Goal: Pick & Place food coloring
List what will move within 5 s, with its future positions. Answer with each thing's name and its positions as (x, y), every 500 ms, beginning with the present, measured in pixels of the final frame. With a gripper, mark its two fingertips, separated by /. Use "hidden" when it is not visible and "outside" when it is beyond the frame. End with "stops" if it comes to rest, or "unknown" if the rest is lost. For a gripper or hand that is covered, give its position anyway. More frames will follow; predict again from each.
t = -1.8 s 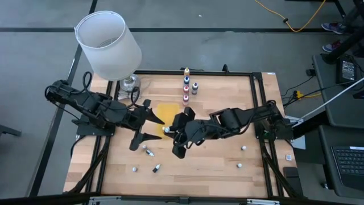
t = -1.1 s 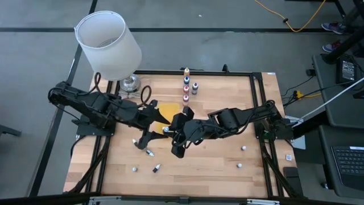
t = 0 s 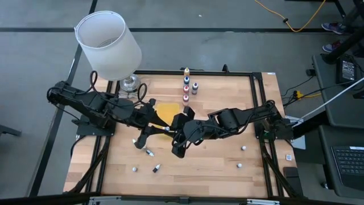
dark food coloring bottle with white cap: (167, 129) (168, 126) (167, 120) (166, 120) (166, 121) hidden hidden hidden hidden hidden (176, 132)
robot's left gripper: (169, 127)/(168, 131) (170, 125)/(170, 127) (168, 118)/(168, 120) (165, 118)/(166, 119) (170, 123)/(171, 124) (175, 127)/(176, 128) (175, 126)/(176, 127) (176, 126)/(177, 127) (176, 127)/(177, 130) (176, 125)/(179, 130) (177, 122)/(179, 129)
robot's right gripper: (165, 133)/(166, 130) (169, 135)/(171, 129) (187, 127)/(193, 116) (190, 128)/(194, 117) (191, 131)/(195, 120) (191, 132)/(195, 120) (192, 133)/(196, 122) (193, 137)/(196, 126) (193, 137)/(196, 126) (193, 136)/(196, 124) (202, 132)/(207, 121)

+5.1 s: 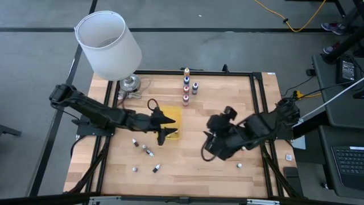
robot's left gripper: (176, 122)/(178, 129) (172, 124)/(171, 133) (170, 126)/(168, 135) (169, 129)/(167, 137) (169, 125)/(169, 133) stops
robot's right gripper: (204, 132)/(210, 122) (206, 136)/(215, 131) (210, 158)/(217, 157) (223, 174)/(229, 171) (241, 180)/(248, 175) (239, 179)/(246, 172) (239, 176)/(245, 168) (241, 173)/(246, 164) (238, 173)/(243, 164) (237, 170)/(243, 163) (236, 168)/(242, 161)

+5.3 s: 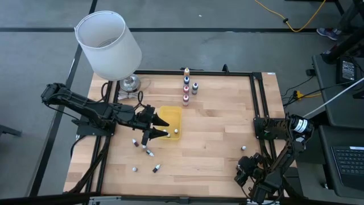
teal food coloring bottle with white cap: (239, 166) (239, 166) hidden hidden (192, 146) (183, 132) (180, 128) stops
robot's left gripper: (169, 126)/(168, 134) (169, 125)/(169, 134) (169, 126)/(168, 134) (167, 128)/(164, 138) (160, 119)/(157, 131) (164, 115)/(163, 128) (180, 120)/(181, 133) (181, 122)/(182, 134) (181, 126)/(182, 134) (182, 127)/(182, 131) (182, 128)/(182, 130)
robot's right gripper: (236, 168)/(242, 161) (237, 167)/(240, 163) (235, 169)/(237, 166) (215, 174)/(216, 170) (187, 144)/(188, 140) (177, 130)/(178, 127) (177, 135)/(177, 131) stops

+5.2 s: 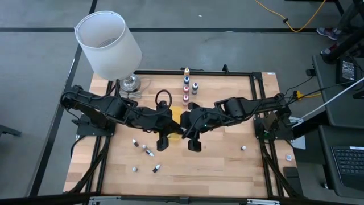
teal food coloring bottle with white cap: (183, 129) (182, 144) (184, 149) (182, 150) (183, 150) hidden hidden hidden hidden hidden (183, 150)
robot's left gripper: (182, 128)/(182, 130) (182, 130)/(182, 130) (179, 130)/(179, 130) (174, 129)/(175, 135) (167, 121)/(172, 131) (170, 133)/(179, 137) (170, 145)/(180, 145) (172, 146)/(182, 146) (169, 148)/(178, 151) (155, 148)/(162, 156) (151, 148)/(153, 158)
robot's right gripper: (178, 133)/(178, 128) (176, 132)/(176, 125) (178, 130)/(181, 123) (189, 134)/(195, 128) (197, 139)/(203, 134) (210, 141)/(215, 134) (214, 147)/(218, 140) (212, 152)/(215, 145) (196, 154)/(200, 148) (189, 154)/(193, 148) (184, 153)/(189, 149)

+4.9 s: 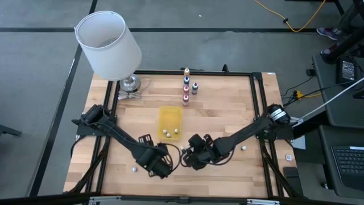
teal food coloring bottle with white cap: (183, 150) hidden hidden hidden hidden hidden hidden hidden (169, 158) (163, 156) (163, 154)
robot's left gripper: (150, 148)/(153, 159) (152, 142)/(153, 153) (148, 137)/(150, 149) (144, 137)/(145, 149) (144, 137)/(145, 149) (144, 138)/(145, 150) (144, 137)/(146, 148) (143, 122)/(145, 135) (151, 136)/(148, 149) (159, 143)/(155, 156) (162, 145)/(158, 158)
robot's right gripper: (186, 151)/(191, 146) (176, 155)/(181, 151) (179, 151)/(186, 147) (178, 150)/(186, 146) (179, 154)/(186, 151) (180, 155)/(187, 152) (183, 158)/(185, 157) (181, 164)/(182, 162) (169, 161)/(171, 159) (162, 160)/(164, 157) (163, 157)/(164, 154)

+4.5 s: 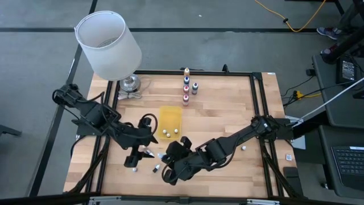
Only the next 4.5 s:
robot's left gripper: (158, 143)/(154, 157) (162, 145)/(158, 158) (167, 146)/(163, 159) (166, 149)/(164, 158) stops

